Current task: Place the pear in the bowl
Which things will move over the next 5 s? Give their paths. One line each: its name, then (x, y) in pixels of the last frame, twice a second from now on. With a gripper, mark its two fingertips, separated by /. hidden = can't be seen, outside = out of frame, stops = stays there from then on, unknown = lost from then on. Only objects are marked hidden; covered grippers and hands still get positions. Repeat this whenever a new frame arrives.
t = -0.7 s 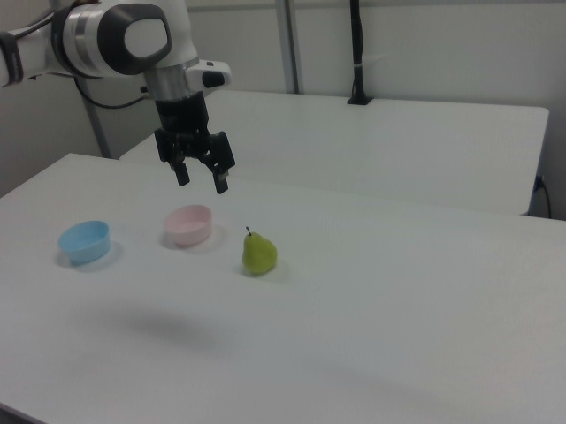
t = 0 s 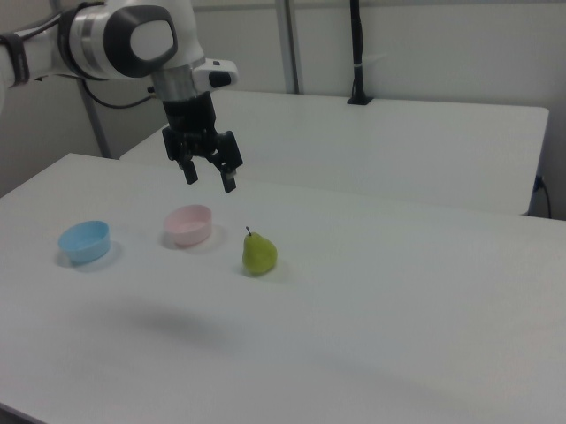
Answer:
green pear: (259, 254) (259, 254) (259, 254) (259, 254) (257, 239) (245, 216) (220, 193) (197, 203) (185, 213) (189, 220) (189, 220)
gripper: (232, 190)/(197, 183) (273, 223)/(237, 218) (271, 243)/(238, 239) (271, 251)/(239, 248) (271, 249)/(250, 247) (261, 212)/(240, 208) (221, 188)/(201, 182) (191, 198)/(174, 191) (197, 216)/(180, 209) (202, 201)/(177, 191) (214, 182)/(185, 172)

